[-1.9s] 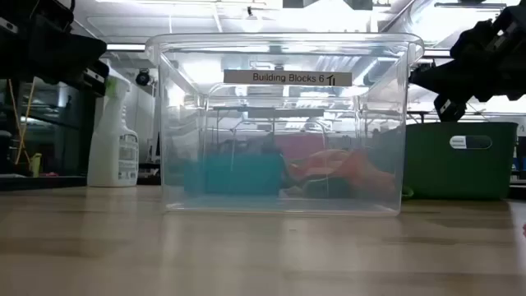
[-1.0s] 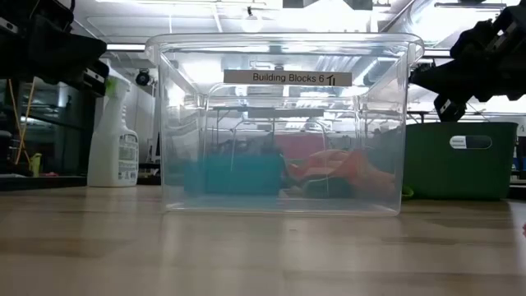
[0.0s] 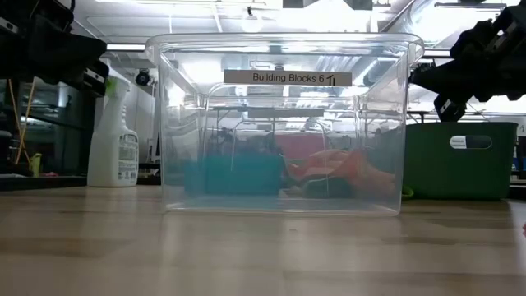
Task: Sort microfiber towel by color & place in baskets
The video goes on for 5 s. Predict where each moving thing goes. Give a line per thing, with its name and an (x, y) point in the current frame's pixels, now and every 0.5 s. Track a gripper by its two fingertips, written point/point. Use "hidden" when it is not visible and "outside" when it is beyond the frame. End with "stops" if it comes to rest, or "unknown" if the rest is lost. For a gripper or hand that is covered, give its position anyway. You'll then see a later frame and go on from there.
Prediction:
robot's left gripper: (106, 49)/(106, 49) (106, 49)/(106, 49) (106, 49)/(106, 49) (106, 49)/(106, 49) (106, 49)/(106, 49) (106, 49)/(106, 49) (108, 50)/(108, 50) outside outside outside outside

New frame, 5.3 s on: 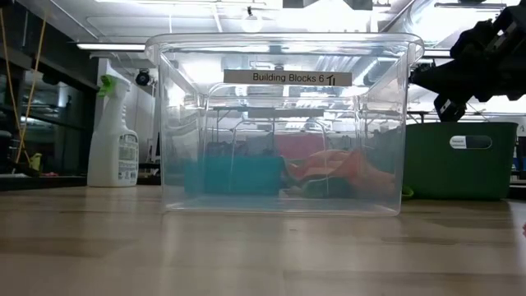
green microfiber towel: hidden hidden hidden hidden (263, 37) (285, 53) (293, 95) (282, 135) (277, 152) (276, 159) (277, 169)
robot's left gripper: outside outside outside outside outside outside outside (267, 55)/(267, 55) (292, 71)/(292, 71) (270, 66)/(268, 66) (217, 12)/outside

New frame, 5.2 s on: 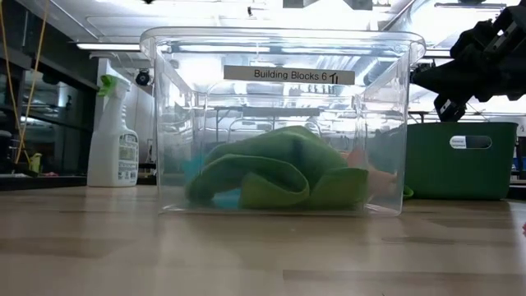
orange microfiber towel: (524, 230) (524, 230) (524, 230) (524, 230) (524, 230) (524, 230) (524, 230) hidden (523, 99) (412, 58) (396, 73)
robot's left gripper: outside outside (195, 8)/outside (197, 24)/(194, 17) (185, 12)/outside outside outside outside outside outside outside
robot's right gripper: (413, 79)/(413, 79) (406, 67)/(406, 67) outside (400, 56)/(400, 60) outside outside outside outside outside outside (399, 15)/(399, 15)

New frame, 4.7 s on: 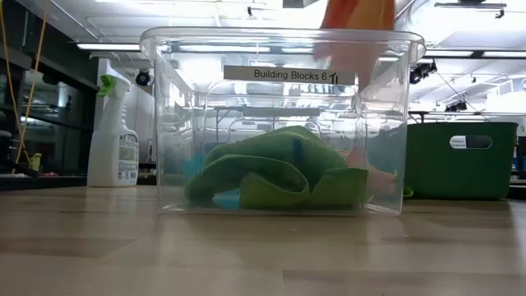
orange microfiber towel: (356, 37) (422, 97) (450, 143) (444, 146) hidden hidden hidden hidden hidden hidden hidden
green microfiber towel: hidden hidden hidden hidden hidden hidden hidden hidden hidden (452, 63) (330, 17)
robot's right gripper: outside (411, 45)/(411, 45) (447, 112)/(447, 112) (434, 109)/(440, 108) (380, 74)/(397, 86) (462, 47)/(470, 76) outside outside outside outside outside

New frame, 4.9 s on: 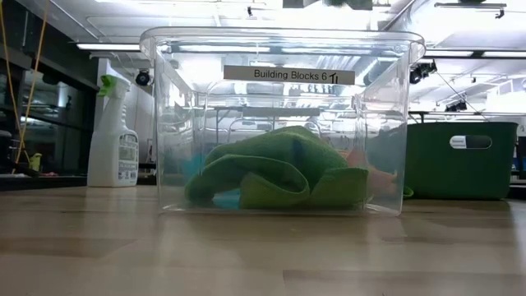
green microfiber towel: (335, 2) (307, 74) (297, 98) (265, 135) (265, 143) stops
yellow microfiber towel: hidden hidden hidden hidden hidden hidden hidden hidden (18, 204) (10, 148) (118, 51)
robot's right gripper: outside (293, 11)/(293, 11) (286, 72)/(286, 72) (282, 9)/(292, 29) (312, 20)/(326, 33) (346, 26)/(358, 32) (356, 23)/(367, 29) (359, 24)/(369, 29) (363, 22)/(373, 28) outside outside

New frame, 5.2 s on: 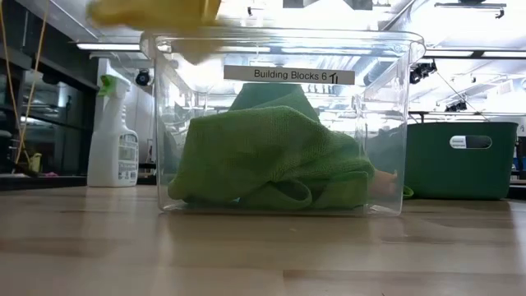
yellow microfiber towel: (168, 18) (215, 38) (238, 61) (260, 74) (251, 89) (232, 111) (239, 128) (226, 141) hidden hidden hidden
robot's left gripper: outside outside (245, 12)/(245, 12) (252, 3)/(252, 3) (239, 55)/(239, 55) (217, 55)/(217, 55) (230, 95)/(230, 95) (224, 111)/(225, 111) (212, 109)/(215, 111) (217, 67)/(220, 60) (188, 122)/(185, 122)
robot's right gripper: outside outside outside outside outside outside outside outside (345, 19)/(360, 19) (341, 52)/(355, 48) (339, 56)/(353, 51)

